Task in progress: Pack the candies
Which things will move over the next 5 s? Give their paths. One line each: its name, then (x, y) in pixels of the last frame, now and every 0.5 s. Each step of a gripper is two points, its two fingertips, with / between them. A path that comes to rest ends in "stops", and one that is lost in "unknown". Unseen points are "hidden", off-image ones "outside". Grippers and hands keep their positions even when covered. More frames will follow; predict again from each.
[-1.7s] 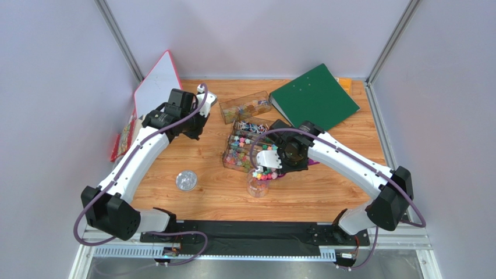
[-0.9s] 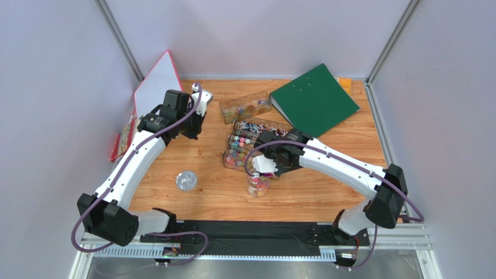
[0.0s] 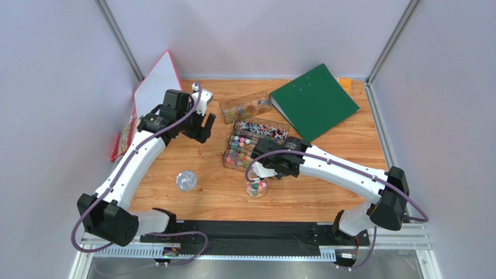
purple scoop: (276, 167) (280, 166) (273, 154) (258, 137) (259, 128) (276, 123) (287, 126) (291, 128) (287, 129) (283, 130) (269, 131)
robot's left gripper: (194, 126)/(210, 135) (194, 124)/(211, 133) (216, 127)/(216, 127) (232, 128)/(232, 128) (238, 127)/(238, 127) (230, 113)/(230, 113) (224, 128)/(224, 128) (228, 133)/(228, 133) (231, 143)/(231, 143) stops
robot's right gripper: (301, 158)/(299, 153) (301, 155)/(299, 150) (291, 144)/(290, 139) (272, 140)/(273, 135) (271, 131)/(271, 126) (288, 126)/(289, 122) (295, 128)/(296, 124) (302, 130)/(303, 125) (302, 128)/(303, 124) (303, 124)/(302, 120) (288, 128)/(287, 124)

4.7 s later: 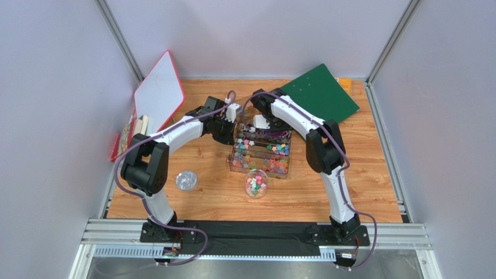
purple scoop: (275, 132) (264, 130) (265, 128) (262, 132) (259, 134) (258, 138) (258, 139) (260, 138) (265, 133) (267, 135) (275, 144)
clear bin of lollipops: (263, 131) (262, 131) (263, 131) (258, 133) (255, 134) (254, 138) stops
clear bin of bright star candies: (262, 146) (261, 146) (261, 146) (258, 149) (255, 150) (254, 154) stops
clear bin of colorful gummies: (260, 163) (260, 163) (260, 163) (257, 166) (255, 167) (256, 172) stops
robot's left gripper: (233, 144)/(233, 144) (229, 144)/(229, 144) (226, 141)/(226, 141) (221, 141)/(221, 141) (218, 138)/(218, 138) (206, 128)/(216, 134) (205, 125)/(216, 133) (206, 121)/(217, 130) (205, 120)/(216, 129) (201, 118)/(213, 128) (199, 114)/(212, 125)
robot's right gripper: (296, 128)/(296, 124) (283, 128)/(282, 124) (280, 133)/(281, 129) (275, 136)/(275, 133) (271, 138)/(271, 134) (268, 142)/(268, 139) (268, 143)/(269, 139) (270, 142)/(271, 139) (275, 138)/(276, 134) (279, 142)/(279, 138) (290, 146)/(289, 141)

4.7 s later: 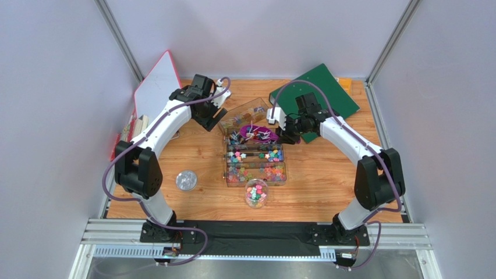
purple scoop: (268, 136) (279, 151) (282, 168) (279, 173) (278, 171) (281, 160) (301, 122) (305, 118) (307, 118) (305, 106) (297, 103)
robot's left gripper: (199, 117)/(212, 128) (198, 110)/(211, 121) (197, 114)/(210, 125) (197, 115)/(211, 126) (197, 116)/(212, 126) (205, 115)/(216, 123) (239, 106)/(239, 106) (261, 114)/(261, 114) (266, 129)/(266, 129) (257, 99)/(259, 101) (217, 121)/(217, 121)
robot's right gripper: (279, 141)/(279, 137) (298, 151)/(296, 146) (300, 161)/(297, 157) (298, 163)/(295, 159) (297, 161)/(294, 156) (299, 152)/(297, 147) (313, 129)/(315, 124) (317, 127)/(320, 123) (318, 130)/(321, 126) (317, 109)/(319, 105) (302, 105)/(302, 100)

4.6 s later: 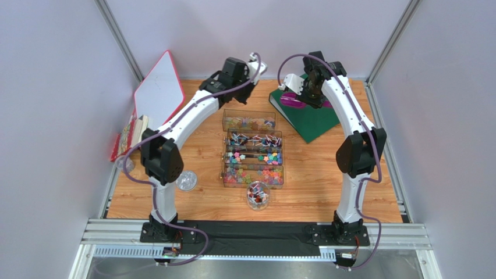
purple scoop: (304, 101) (296, 103) (287, 105) (284, 108) (280, 111) (272, 112) (272, 113) (278, 113) (283, 113) (287, 116) (282, 118)
clear bin of pale candies: (250, 121) (251, 121) (252, 122) (258, 124) (263, 125) stops
robot's left gripper: (249, 95)/(250, 96) (217, 120)/(217, 120) (219, 123)/(219, 123) (226, 125)/(226, 125) (232, 117)/(232, 117) (253, 109)/(253, 109) (256, 114)/(256, 114) (234, 105)/(234, 105) (224, 122)/(224, 122) (233, 126)/(233, 126) (238, 128)/(238, 128)
robot's right gripper: (317, 106)/(318, 102) (300, 104)/(300, 99) (299, 106)/(299, 101) (300, 110)/(300, 105) (298, 113)/(298, 109) (285, 116)/(286, 112) (281, 112)/(282, 108) (280, 110)/(281, 106) (288, 112)/(289, 108) (297, 117)/(298, 113) (292, 121)/(292, 117)

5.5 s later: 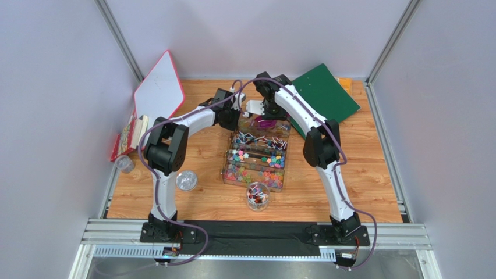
purple scoop: (273, 120) (264, 121) (265, 122) (266, 123) (267, 123) (268, 122) (276, 135) (287, 160) (285, 176) (280, 180) (279, 181)
robot's left gripper: (238, 129)/(238, 129) (236, 130)/(236, 130) (231, 128)/(236, 129) (223, 117)/(232, 120) (217, 109)/(227, 114) (213, 104)/(221, 110) (198, 97)/(215, 108) (195, 124)/(213, 137) (189, 130)/(207, 143) stops
robot's right gripper: (285, 119)/(284, 115) (278, 124)/(278, 120) (276, 125)/(276, 121) (276, 128)/(276, 125) (272, 127)/(273, 124) (275, 128)/(276, 124) (288, 126)/(289, 122) (304, 167)/(303, 162) (302, 175)/(300, 170) stops

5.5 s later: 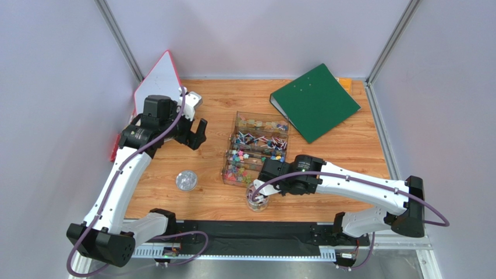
purple scoop: (279, 185) (284, 175) (290, 154) (275, 134) (269, 127) (272, 130) (283, 149) (298, 150) (306, 148) stops
clear bin of lollipops: (259, 141) (259, 141) (259, 141) (259, 141) (259, 141) (259, 141) (259, 141) (259, 141) (260, 137) (260, 132) (260, 131)
clear bin of bright star candies: (256, 158) (256, 158) (256, 158) (256, 158) (256, 158) (256, 158) (256, 158) (256, 158) (259, 153) (263, 147) (263, 147)
clear bin of colorful gummies: (253, 176) (253, 176) (253, 176) (253, 176) (253, 176) (253, 176) (253, 176) (253, 176) (260, 172) (267, 166) (267, 164)
robot's left gripper: (187, 127)/(205, 138) (189, 121)/(207, 132) (198, 127)/(211, 135) (235, 120)/(235, 120) (250, 125)/(250, 125) (254, 128)/(254, 128) (222, 157)/(222, 157) (244, 171)/(244, 171) (260, 169)/(260, 169) (266, 158)/(266, 158) (245, 144)/(245, 144)
robot's right gripper: (300, 170)/(297, 165) (302, 169)/(300, 164) (317, 155)/(317, 150) (289, 134)/(290, 128) (274, 127)/(275, 122) (283, 128)/(284, 122) (293, 156)/(293, 151) (305, 152)/(307, 147) (316, 150)/(318, 145) (316, 154)/(318, 149) (311, 145)/(311, 140)

